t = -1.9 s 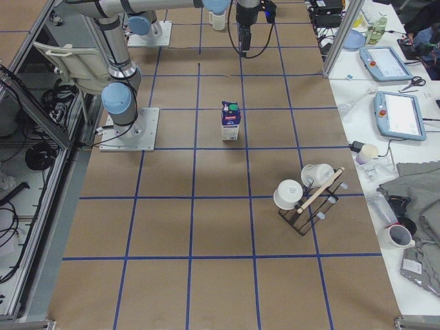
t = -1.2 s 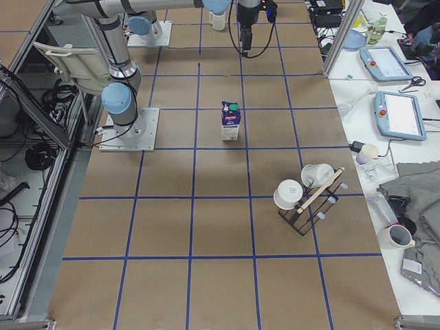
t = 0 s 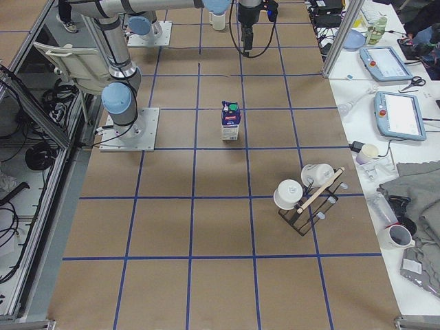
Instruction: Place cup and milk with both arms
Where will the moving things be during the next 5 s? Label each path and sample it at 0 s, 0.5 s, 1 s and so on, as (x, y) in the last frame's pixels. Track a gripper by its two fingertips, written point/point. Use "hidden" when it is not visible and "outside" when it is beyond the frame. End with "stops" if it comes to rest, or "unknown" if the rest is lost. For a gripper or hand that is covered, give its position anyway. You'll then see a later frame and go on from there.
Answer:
right gripper: (247, 56)/(247, 49) (247, 56)/(247, 49) (247, 56)/(247, 49) (247, 56)/(247, 49) (247, 56)/(247, 49) (247, 56)/(247, 49) (247, 56)/(247, 49) (246, 61)/(247, 54) (245, 75)/(246, 67) (244, 88)/(246, 81) (240, 101)/(243, 93)

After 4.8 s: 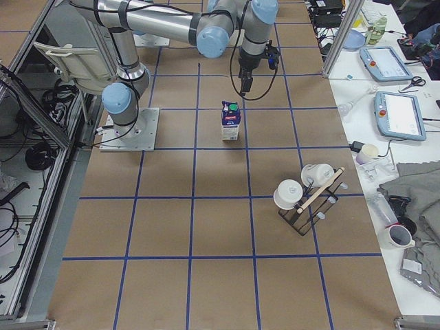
blue and white milk carton: (231, 122) (231, 122) (232, 120) (234, 115) (236, 110) (237, 97) (236, 84) (234, 74) stops
right gripper: (243, 96)/(246, 88) (236, 107)/(239, 99) (231, 113)/(234, 105) (234, 104)/(236, 99) (237, 96)/(238, 92) (238, 82)/(239, 78) (236, 70)/(237, 67) (235, 60)/(235, 57) (237, 59)/(238, 55) (240, 58)/(241, 52) (242, 56)/(243, 49)

